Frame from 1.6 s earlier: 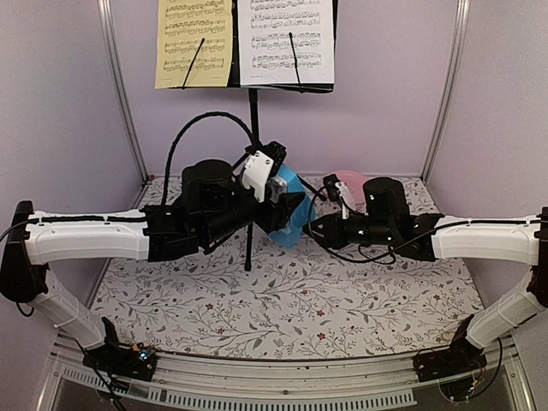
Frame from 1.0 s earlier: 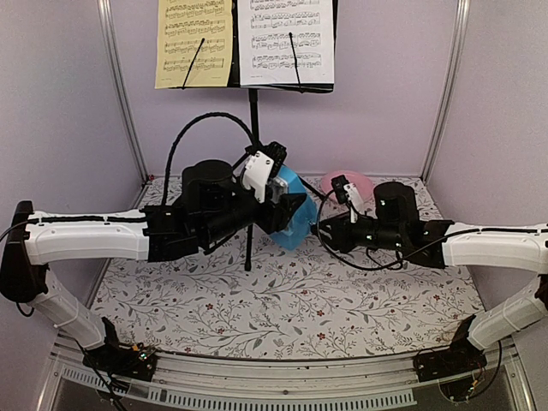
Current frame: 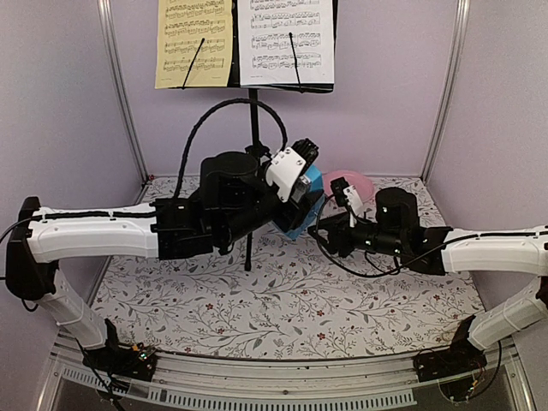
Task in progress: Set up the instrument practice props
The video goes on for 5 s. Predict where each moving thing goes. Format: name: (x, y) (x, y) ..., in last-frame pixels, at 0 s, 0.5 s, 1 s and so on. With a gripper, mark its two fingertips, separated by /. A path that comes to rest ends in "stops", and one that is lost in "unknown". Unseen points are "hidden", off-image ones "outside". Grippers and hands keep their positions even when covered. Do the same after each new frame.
blue metronome: (299, 205) (298, 208) (298, 209) (299, 212) (300, 215) (301, 218) (295, 239) (296, 257) (299, 267) stops
clear plastic metronome cover: (293, 199) (293, 202) (294, 204) (295, 207) (293, 211) (291, 212) (289, 231) (291, 247) (293, 257) stops
robot's left gripper: (297, 170)/(320, 191) (297, 174)/(320, 197) (298, 175)/(321, 197) (300, 177)/(322, 199) (297, 183)/(319, 205) (296, 181)/(318, 203) (288, 203)/(308, 219) (300, 235)/(315, 252) (302, 241)/(318, 258) (289, 232)/(307, 256) (292, 237)/(306, 258)
robot's right gripper: (308, 231)/(319, 224) (313, 224)/(321, 219) (315, 223)/(316, 223) (317, 226)/(317, 226) (320, 228)/(321, 228) (319, 227)/(323, 226) (330, 240)/(345, 233) (339, 242)/(359, 239) (333, 229)/(355, 228) (314, 214)/(337, 213) (304, 229)/(328, 230)

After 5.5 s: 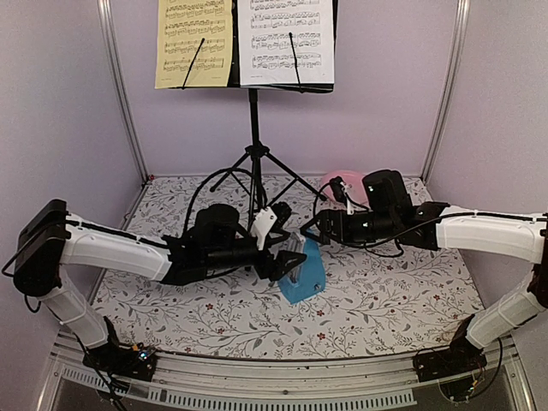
clear plastic metronome cover: (295, 259) (295, 258) (293, 258) (291, 258) (291, 258) (290, 258) (287, 259) (284, 258) (275, 257) (239, 263) (208, 274)
robot's left gripper: (289, 235)/(305, 257) (293, 232)/(304, 252) (295, 233)/(302, 246) (291, 235)/(298, 248) (293, 233)/(300, 246) (291, 234)/(299, 247) (286, 235)/(294, 248) (281, 236)/(288, 249) (268, 232)/(276, 245) (224, 233)/(235, 240) (200, 248)/(212, 249)
robot's right gripper: (301, 231)/(325, 233) (303, 229)/(323, 232) (305, 232)/(322, 235) (303, 232)/(318, 234) (300, 233)/(315, 236) (301, 239)/(312, 241) (296, 240)/(306, 241) (300, 236)/(309, 237) (302, 233)/(313, 234) (300, 229)/(318, 229) (304, 229)/(327, 228)

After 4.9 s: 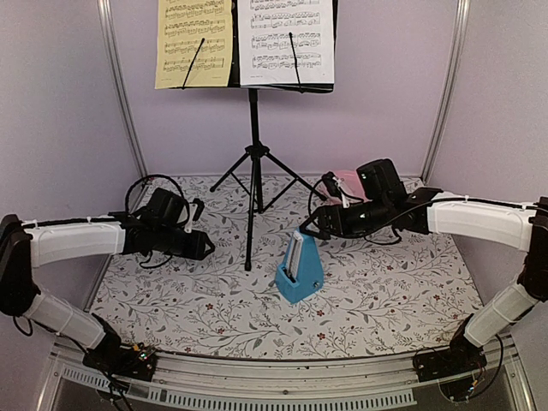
blue metronome: (300, 267) (300, 267) (300, 267) (300, 267) (298, 264) (298, 258) (298, 256) (298, 256) (304, 257) (308, 258) (308, 258)
robot's left gripper: (200, 247)/(213, 249) (203, 256)/(215, 257) (214, 231)/(227, 234) (255, 248)/(263, 252) (271, 248)/(278, 252) (273, 255)/(280, 259) (265, 251)/(277, 258) (271, 253)/(282, 259) (280, 256)/(289, 261) (284, 262)/(293, 267) (282, 256)/(292, 262)
robot's right gripper: (302, 229)/(325, 228) (325, 260)/(346, 264) (333, 282)/(351, 288) (318, 276)/(331, 280) (312, 272)/(324, 276) (314, 261)/(327, 265) (322, 243)/(341, 248) (309, 247)/(330, 248) (306, 241)/(329, 242) (305, 240)/(326, 240) (310, 246)/(328, 244)

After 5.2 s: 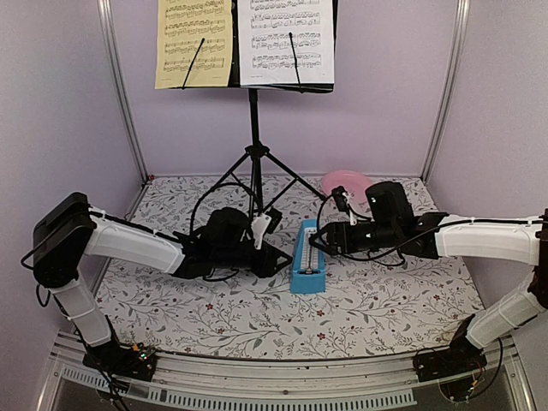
robot's left gripper: (281, 255)/(292, 261) (281, 254)/(291, 260) (282, 252)/(292, 258) (282, 251)/(292, 257) (282, 251)/(293, 257) (281, 251)/(293, 258) (280, 249)/(293, 256) (279, 250)/(292, 257) (279, 250)/(292, 257) (274, 245)/(288, 252) (250, 237)/(264, 243)
robot's right gripper: (310, 241)/(327, 240) (312, 238)/(326, 236) (313, 237)/(324, 236) (320, 243)/(329, 242) (322, 251)/(339, 247) (312, 245)/(336, 241) (306, 243)/(333, 239) (306, 242)/(333, 239) (322, 237)/(350, 237) (355, 245)/(382, 248) (388, 233)/(413, 245)

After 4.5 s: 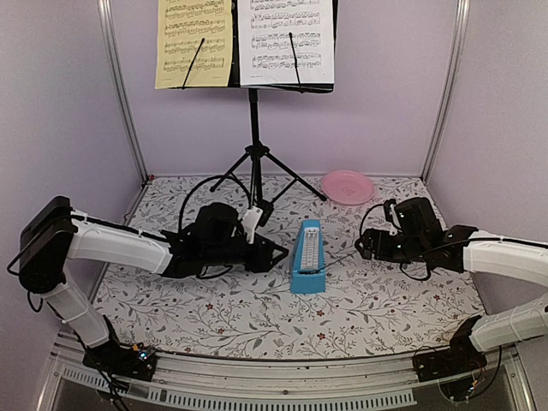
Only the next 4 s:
robot's left gripper: (274, 245)/(287, 253) (247, 235)/(261, 241) (212, 225)/(237, 228) (197, 208)/(223, 200) (186, 220)/(211, 206) (186, 216)/(213, 202) (184, 210)/(211, 199) (177, 196)/(206, 187) (162, 216)/(191, 209)
robot's right gripper: (358, 243)/(385, 247) (387, 233)/(412, 245) (378, 218)/(400, 229) (386, 206)/(404, 215) (384, 218)/(402, 228) (382, 216)/(399, 227) (381, 201)/(397, 211) (389, 195)/(404, 203) (395, 219)/(409, 223)

